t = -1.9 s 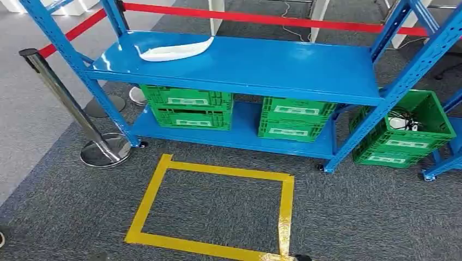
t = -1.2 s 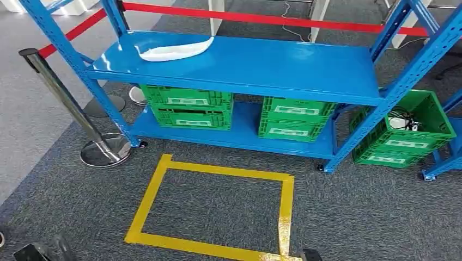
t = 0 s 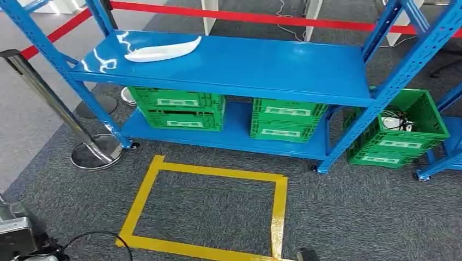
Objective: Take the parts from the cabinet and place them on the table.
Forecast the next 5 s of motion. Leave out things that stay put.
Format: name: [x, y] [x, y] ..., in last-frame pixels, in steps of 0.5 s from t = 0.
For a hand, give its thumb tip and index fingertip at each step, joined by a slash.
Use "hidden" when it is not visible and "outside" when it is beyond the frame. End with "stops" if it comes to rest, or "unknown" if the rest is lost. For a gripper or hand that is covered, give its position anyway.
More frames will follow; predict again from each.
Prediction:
white curved plastic cover: [164, 51] [167, 51] [170, 52] [167, 55] [162, 58] [171, 57] [162, 62] [167, 64] [164, 72] [161, 82] [157, 91]

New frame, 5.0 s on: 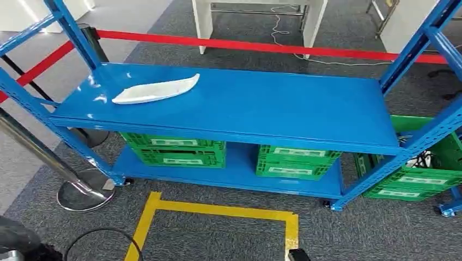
white curved plastic cover: [157, 91] [169, 91] [152, 107] [154, 115] [150, 126] [145, 140] [144, 148] [146, 150] [149, 149] stops
left robot hand: outside outside outside outside outside [61, 208]/[17, 158] [94, 198]/[65, 149] [132, 186]/[118, 141] [144, 184]/[134, 142] [157, 182]/[149, 143] [149, 178]/[149, 141]

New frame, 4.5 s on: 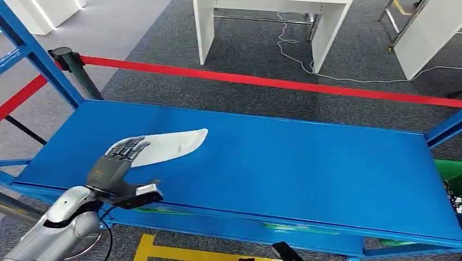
white curved plastic cover: [153, 148] [153, 148] [150, 149] [139, 151] [129, 146] [122, 138] [134, 131] [157, 126] [180, 120] [122, 115] [112, 118]
left robot hand: [157, 182]/[149, 143] [149, 178]/[149, 141] [139, 174]/[142, 138] [117, 165]/[117, 138] [103, 161]/[107, 152] [99, 160]/[102, 151] [110, 160]/[114, 151] [132, 162]/[136, 153] [154, 163]/[158, 155] [140, 175]/[120, 167] [139, 179]/[113, 173]

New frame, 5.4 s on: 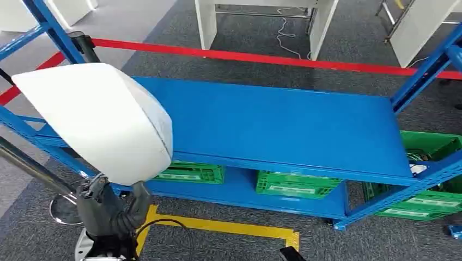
white curved plastic cover: [103, 121] [99, 123] [102, 123] [99, 122] [97, 120] [86, 115] [70, 114] [80, 129] [84, 126] [88, 123] [91, 120]
left robot hand: [138, 182]/[108, 177] [135, 184]/[103, 179] [138, 184]/[105, 180] [135, 183]/[102, 178] [135, 182]/[102, 178] [131, 179]/[97, 177] [119, 177]/[83, 175] [124, 191]/[89, 187] [129, 188]/[94, 185] [134, 186]/[99, 184] [135, 183]/[101, 180]

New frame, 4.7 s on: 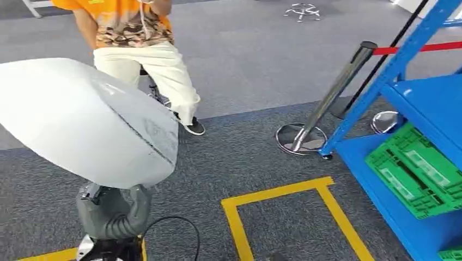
white curved plastic cover: [90, 122] [92, 119] [95, 117] [100, 118] [100, 121] [105, 121] [103, 120] [101, 119] [99, 118] [97, 119] [94, 120]
left robot hand: [136, 185]/[101, 183] [135, 181]/[101, 178] [134, 178]/[101, 173] [137, 179]/[103, 173] [135, 182]/[102, 175] [137, 182]/[105, 174] [136, 181]/[104, 174] [135, 179]/[102, 173] stops
person's hand: outside outside outside outside [361, 0]/[355, 2] [435, 1]/[427, 6] outside outside outside outside outside

